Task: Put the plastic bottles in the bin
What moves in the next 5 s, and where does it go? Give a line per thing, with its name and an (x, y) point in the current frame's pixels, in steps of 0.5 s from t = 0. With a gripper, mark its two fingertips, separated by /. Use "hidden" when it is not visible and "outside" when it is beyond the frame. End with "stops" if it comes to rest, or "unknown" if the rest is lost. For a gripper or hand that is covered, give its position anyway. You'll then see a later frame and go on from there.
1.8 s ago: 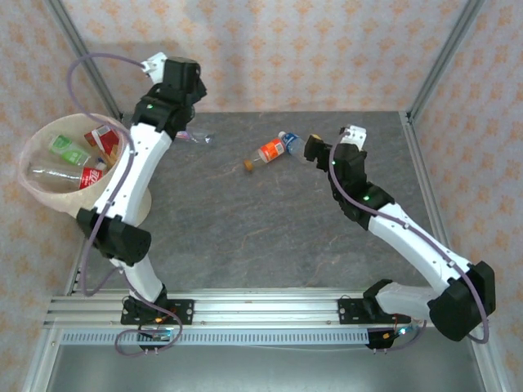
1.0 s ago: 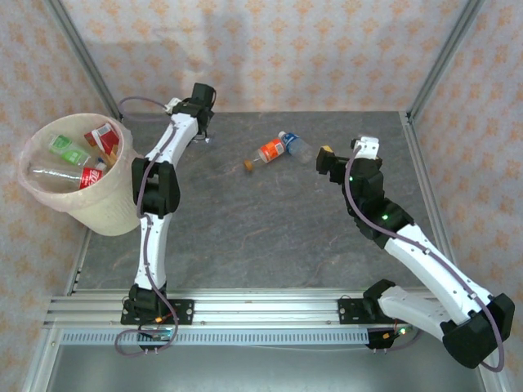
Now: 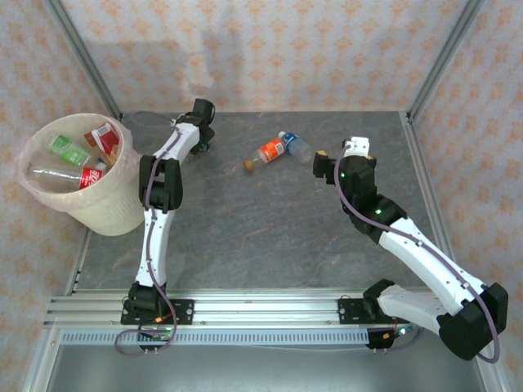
clear water bottle with red and white label: (190, 135) (203, 132) (207, 120) (137, 112) (69, 120) (47, 149) (63, 171) (75, 177) (80, 180) (85, 180) hidden
Coca-Cola bottle: (69, 176) (69, 176) (69, 176) (69, 176) (69, 176) (69, 176) hidden hidden (77, 171) (85, 162) (85, 161)
robot's left gripper: (193, 147)/(201, 137) (206, 145)/(217, 139) (213, 135)/(227, 130) (164, 133)/(179, 127) (79, 142)/(91, 127) (59, 168)/(63, 152) (67, 183)/(72, 154) (65, 173)/(74, 136) (73, 172)/(84, 139) (79, 174)/(91, 143) (87, 148)/(105, 114)
robot's right gripper: (325, 153)/(358, 156) (327, 150)/(361, 155) (322, 151)/(354, 155) (314, 146)/(344, 150) (310, 147)/(340, 150) (311, 144)/(341, 148) (306, 141)/(336, 145) (304, 140)/(334, 144) (304, 141)/(334, 145) (304, 142)/(334, 147) (300, 136)/(329, 142)

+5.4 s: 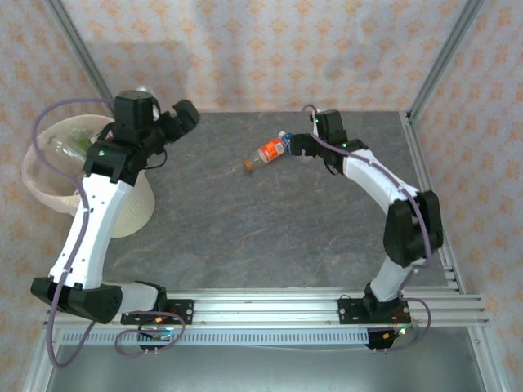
blue label water bottle: (297, 146) (297, 146) (295, 147) (304, 145) (302, 132) (269, 150) (252, 159) (235, 157) (113, 131) (57, 151) (44, 165)
robot's left gripper: (162, 130)/(189, 111) (189, 156)/(214, 144) (186, 159)/(212, 147) (189, 159)/(214, 147) (207, 153)/(228, 141) (225, 137)/(242, 127) (234, 141)/(243, 136) (224, 138)/(231, 134) (85, 107)/(97, 100) (5, 131)/(16, 122) outside/(6, 138)
robot's right gripper: (297, 142)/(325, 141) (298, 157)/(320, 145) (297, 163)/(315, 150) (304, 164)/(316, 155) (308, 151)/(325, 147) (266, 176)/(279, 168) (253, 185)/(262, 176) (248, 181)/(265, 167) (279, 144)/(308, 138) stops

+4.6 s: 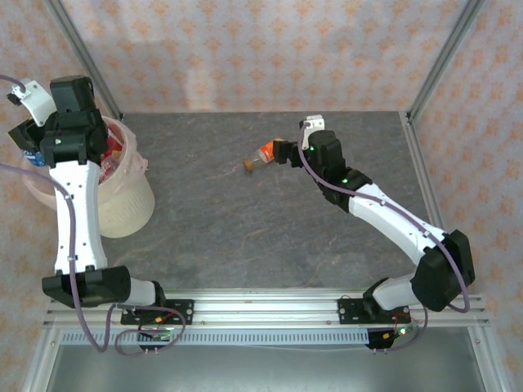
blue label water bottle: (51, 158) (43, 167) (45, 170) (47, 172) hidden hidden hidden hidden (69, 172) stops
robot's left gripper: (12, 134)/(23, 127) outside/(7, 136) (30, 140)/(46, 130) (26, 145)/(57, 122) (36, 137)/(65, 113) (48, 137)/(74, 112) (59, 142)/(84, 118) (80, 124)/(108, 100) (164, 133)/(188, 122) (191, 148)/(215, 140) (210, 158)/(236, 153)
robot's right gripper: (280, 141)/(310, 137) (280, 142)/(310, 138) (280, 143)/(311, 139) (281, 143)/(311, 140) (282, 145)/(312, 141) (283, 144)/(314, 141) (286, 144)/(316, 142) (290, 131)/(315, 142) (278, 129)/(299, 145) (269, 141)/(285, 154) (274, 147)/(284, 153)

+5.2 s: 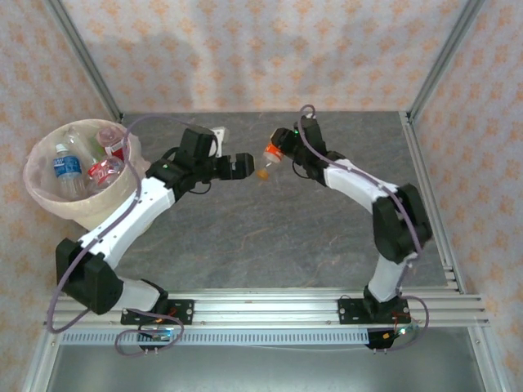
orange label bottle: (272, 156) (281, 154) (273, 156) (267, 154) (180, 149) (93, 144) (41, 140) hidden (67, 168) stops
robot's left gripper: (223, 164)/(250, 163) (247, 165)/(271, 167) (261, 156)/(280, 162) (261, 158)/(279, 166) (251, 152)/(265, 158) (99, 129)/(122, 120) (41, 170)/(60, 157) (58, 150)/(94, 130) (180, 135)/(212, 136) (183, 164)/(214, 169) (160, 186)/(188, 187)
robot's right gripper: (277, 136)/(287, 142) (284, 132)/(295, 137) (276, 136)/(285, 140) (269, 133)/(277, 137) (266, 129)/(283, 137) (308, 117)/(334, 130) (307, 121)/(334, 133) (310, 120)/(337, 134) (334, 131)/(363, 145) (365, 170)/(394, 183) (355, 179)/(382, 187)

